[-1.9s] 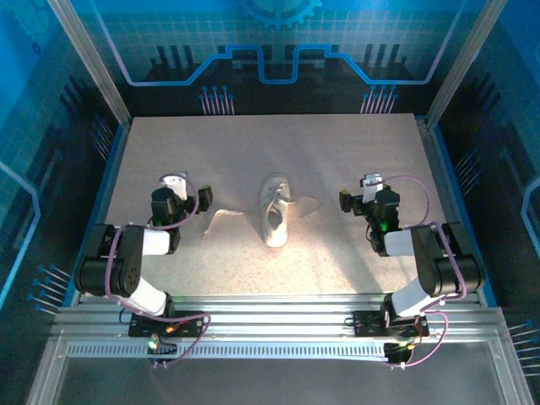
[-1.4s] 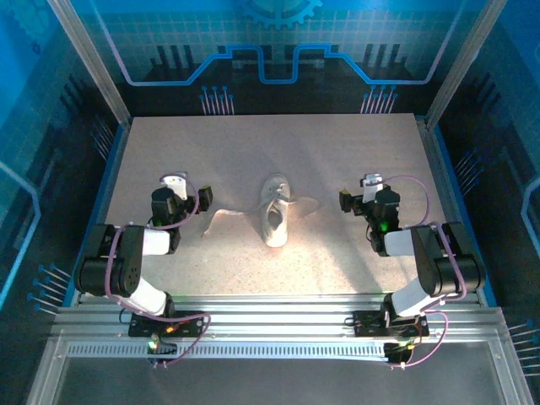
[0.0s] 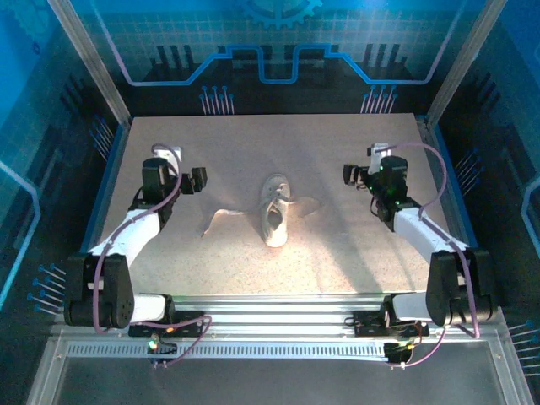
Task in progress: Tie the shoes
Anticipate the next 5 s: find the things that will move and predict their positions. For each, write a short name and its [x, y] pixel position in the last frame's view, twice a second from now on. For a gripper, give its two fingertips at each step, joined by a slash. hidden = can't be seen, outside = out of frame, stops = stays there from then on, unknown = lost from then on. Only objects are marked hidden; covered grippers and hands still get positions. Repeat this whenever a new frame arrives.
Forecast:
white shoelace: [267, 206] [267, 206] [268, 206] [271, 204] [279, 195] [286, 187] [291, 187] [295, 193] [298, 198] stops
robot's left gripper: [176, 170]/[201, 170] [194, 208]/[214, 206] [205, 220]/[221, 219] [212, 204]/[212, 203] [212, 164]/[213, 164] [264, 150]/[264, 150] [304, 170]/[304, 170] [294, 176]/[306, 183] [288, 187]/[291, 200] [305, 206]/[305, 219] [308, 207]/[306, 220]
robot's right gripper: [349, 166]/[375, 165] [319, 207]/[337, 207] [317, 209]/[333, 208] [328, 207]/[328, 207] [334, 186]/[334, 186] [318, 183]/[318, 183] [327, 183]/[327, 183] stops

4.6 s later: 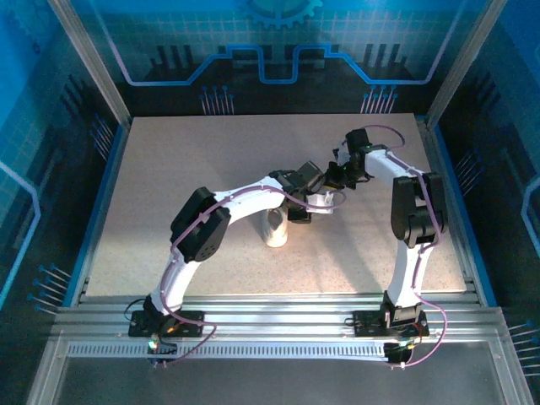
white shoelace: [300, 197] [299, 195] [299, 194] [299, 192] [298, 194] [296, 198] [296, 199] [294, 199] [292, 198] stops
robot's left gripper: [306, 205]/[305, 218] [307, 210]/[307, 218] [304, 198]/[304, 199] [304, 184]/[304, 185] [306, 185]/[306, 198] [278, 183]/[280, 196] [278, 197]/[279, 203] [278, 195]/[278, 195] [278, 191]/[278, 192] [278, 190]/[278, 191] [274, 183]/[274, 183]
robot's right gripper: [324, 185]/[324, 185] [325, 184]/[325, 184] [324, 173]/[324, 173] [325, 172]/[325, 172] [319, 172]/[319, 172] [315, 179]/[315, 179] [315, 181]/[315, 181] [312, 182]/[312, 182] [309, 185]/[309, 185] [312, 187]/[312, 187] [297, 185]/[297, 185]

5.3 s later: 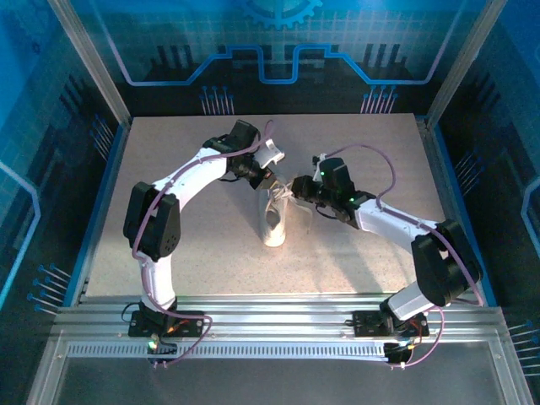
robot's left gripper: [274, 183]/[274, 183] [275, 183]/[275, 183] [273, 187]/[274, 187] [271, 184]/[272, 185] [272, 185]/[272, 185] [263, 178]/[271, 182] [243, 176]/[252, 179] [252, 192]/[259, 190] [258, 196]/[265, 193] [265, 198]/[267, 197] [257, 196]/[258, 196]
robot's right gripper: [293, 184]/[293, 184] [292, 177]/[292, 177] [283, 182]/[283, 182] [288, 178]/[288, 178] [284, 182]/[284, 182] [277, 190]/[277, 190] [277, 187]/[277, 187] [276, 190]/[276, 190] [276, 190]/[276, 190] [276, 190]/[277, 190] [295, 174]/[309, 177]

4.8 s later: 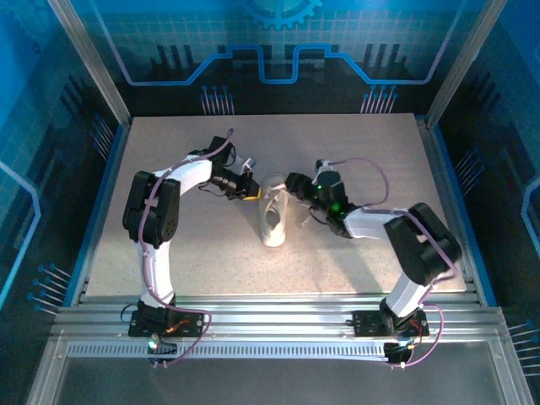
white shoelace: [282, 198] [281, 199] [278, 197] [268, 196] [266, 199] [269, 204] [269, 211] [269, 213] [275, 218] stops
robot's left gripper: [260, 197]/[261, 197] [256, 196]/[256, 195] [249, 191]/[249, 191] [196, 191]/[196, 191] [180, 201]/[180, 201] [174, 215]/[175, 215] [168, 216]/[169, 216] [167, 217]/[168, 217] [162, 212]/[178, 208] [233, 208]/[244, 217] [235, 212]/[244, 222]
robot's right gripper: [287, 178]/[297, 182] [303, 199]/[319, 200] [313, 210]/[314, 210] [335, 201]/[335, 201] [356, 200]/[356, 200] [363, 217]/[363, 217] [366, 221]/[366, 221] [363, 223]/[364, 223] [349, 213]/[364, 215] [309, 220]/[322, 216] [305, 216]/[317, 212]

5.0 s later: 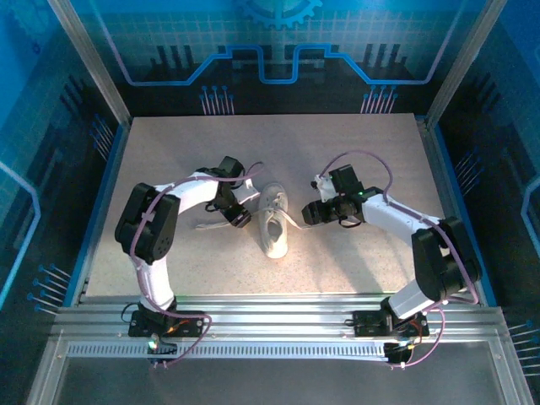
white shoelace: [275, 218] [278, 215] [284, 212] stops
robot's left gripper: [235, 212]/[244, 222] [240, 215]/[241, 215] [251, 188]/[252, 189] [259, 184]/[259, 185] [260, 185]/[261, 185] [251, 190]/[258, 197] [253, 188]/[259, 196] [260, 193]/[262, 196] stops
robot's right gripper: [305, 216]/[317, 212] [304, 209]/[315, 205] [285, 205]/[294, 200] [266, 203]/[274, 197] [263, 194]/[263, 194] [265, 193]/[265, 193] [265, 193]/[265, 193] [265, 194]/[265, 194] [280, 203]/[290, 194] [313, 231]/[321, 218] [315, 229]/[323, 216]

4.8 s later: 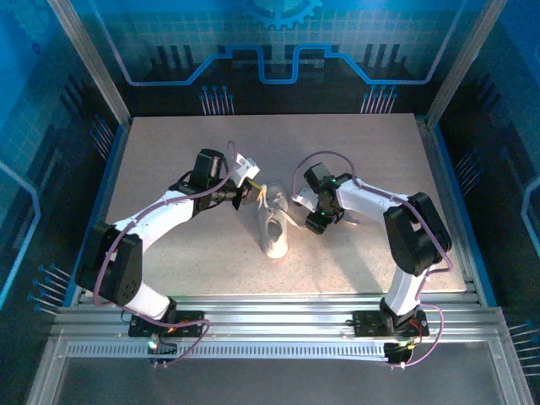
white shoelace: [287, 212] [288, 211] [287, 210] [281, 202] [275, 200] [270, 200] [268, 201] stops
robot's left gripper: [262, 191]/[262, 191] [262, 191]/[262, 192] [262, 191]/[262, 191] [266, 195]/[266, 195] [268, 206]/[268, 207] [268, 203]/[268, 203] [266, 193]/[266, 193] [267, 194]/[267, 195] [266, 195]/[266, 195] [244, 178]/[251, 185] [249, 185]/[260, 191]
robot's right gripper: [315, 227]/[324, 214] [316, 230]/[322, 221] [319, 224]/[319, 224] [303, 199]/[303, 199] [245, 186]/[253, 181] [274, 172]/[283, 168] [269, 196]/[276, 192] [267, 200]/[272, 195] [270, 197]/[270, 197] [270, 200]/[270, 200] [269, 202]/[269, 202]

